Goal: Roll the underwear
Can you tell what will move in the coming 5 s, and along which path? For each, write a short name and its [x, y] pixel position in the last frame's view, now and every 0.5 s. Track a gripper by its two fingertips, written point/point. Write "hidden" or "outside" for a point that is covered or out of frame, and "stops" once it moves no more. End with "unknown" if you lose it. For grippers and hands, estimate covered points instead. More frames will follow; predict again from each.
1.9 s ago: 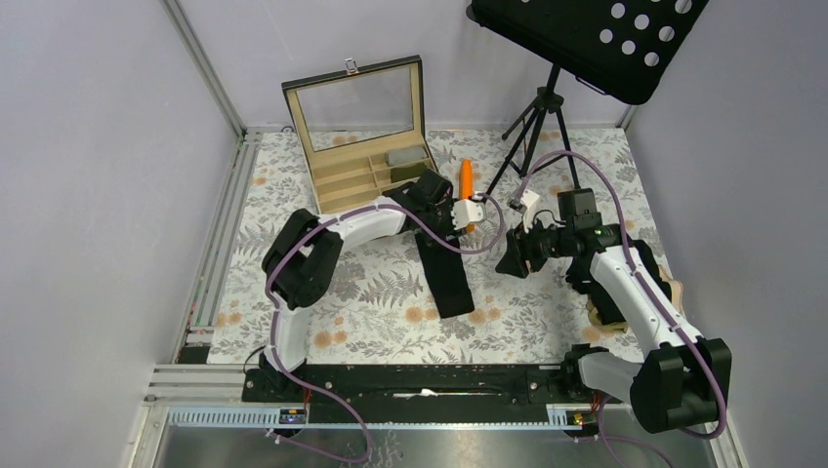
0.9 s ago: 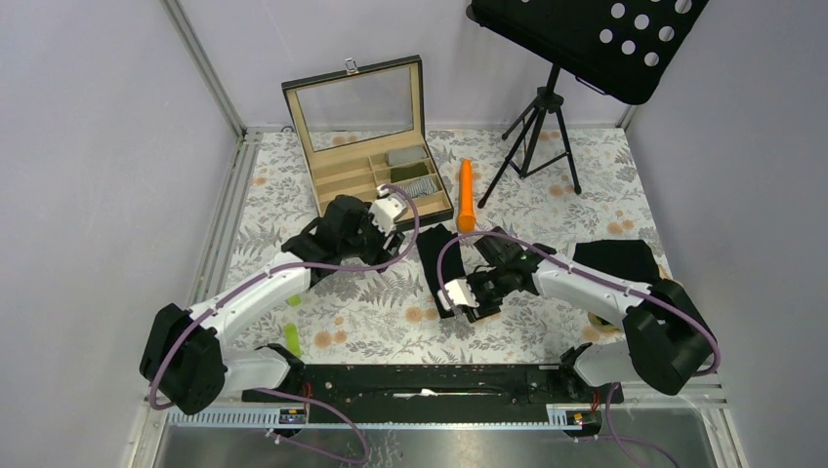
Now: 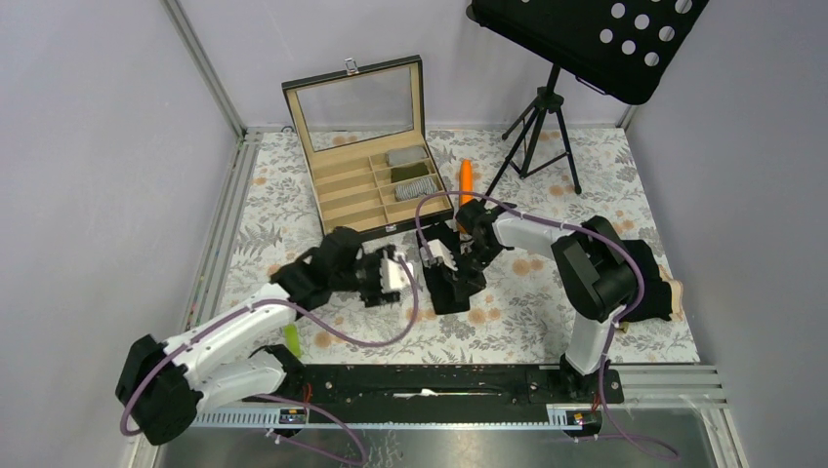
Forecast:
robot's left gripper: [398, 268]/[401, 294] [445, 300]/[440, 323] [453, 303]/[447, 320] [447, 305]/[447, 307] [452, 305]/[453, 306] [451, 295]/[451, 296] [450, 294]/[451, 294] [448, 291]/[448, 292] [413, 252]/[416, 254] [385, 221]/[390, 226] [420, 266]/[420, 290]
robot's right gripper: [456, 301]/[456, 300] [461, 310]/[460, 304] [460, 315]/[459, 304] [474, 293]/[477, 278] [493, 304]/[501, 277] [468, 323]/[464, 290] [458, 317]/[453, 289] [451, 303]/[449, 293] [444, 303]/[444, 303] [449, 314]/[449, 314] [453, 303]/[453, 303]

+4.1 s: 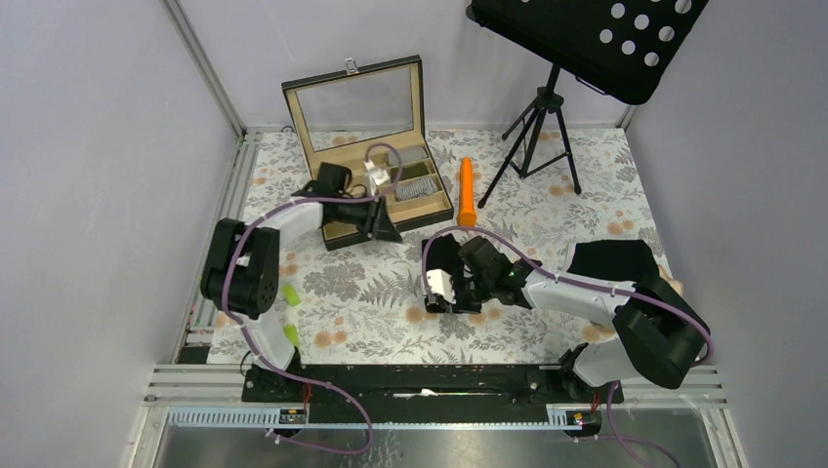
robot's left gripper: [400, 237]/[403, 240] [383, 224]/[388, 230] [428, 278]/[424, 303] [449, 299]/[442, 318] [444, 303]/[443, 305] [448, 303]/[448, 304] [447, 300]/[447, 301] [448, 300]/[448, 300] [428, 275]/[429, 279] [403, 245]/[407, 262] [445, 274]/[441, 298]
robot's right gripper: [446, 309]/[446, 309] [451, 311]/[451, 311] [454, 303]/[454, 303] [454, 303]/[454, 303] [452, 288]/[461, 289] [486, 235]/[505, 212] [484, 302]/[487, 282] [459, 314]/[455, 297] [450, 298]/[450, 298] [452, 286]/[452, 286] [451, 285]/[451, 285]

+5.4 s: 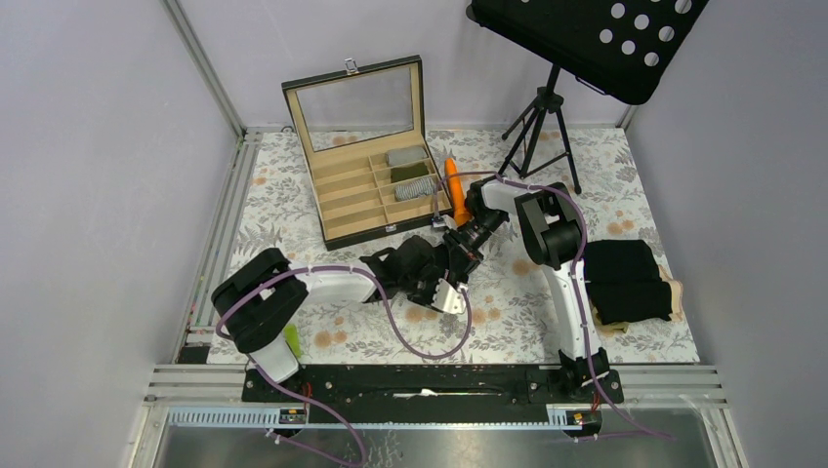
robot's left gripper: [443, 281]/[438, 295] [441, 289]/[439, 292] [450, 293]/[449, 296] [448, 293]/[448, 294] [448, 294]/[448, 294] [447, 295]/[447, 295] [445, 295]/[446, 295] [415, 250]/[419, 254] [391, 206]/[405, 227] [432, 276]/[430, 301] [430, 286]/[428, 306]
robot's right gripper: [451, 285]/[451, 285] [450, 268]/[461, 269] [492, 219]/[520, 196] [504, 294]/[513, 273] [463, 314]/[463, 290] [453, 300]/[453, 291] [449, 299]/[448, 287] [440, 295]/[440, 294] stops

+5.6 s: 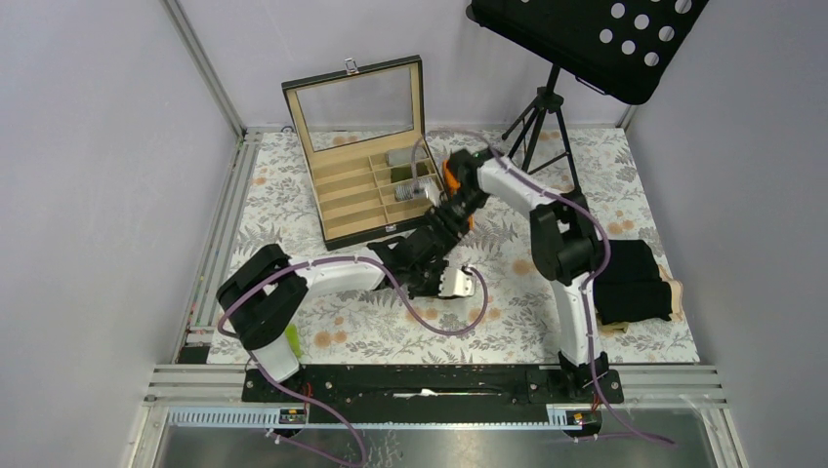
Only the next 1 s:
robot's right gripper: [438, 259]/[441, 255] [488, 231]/[494, 220] [518, 309]/[524, 296]

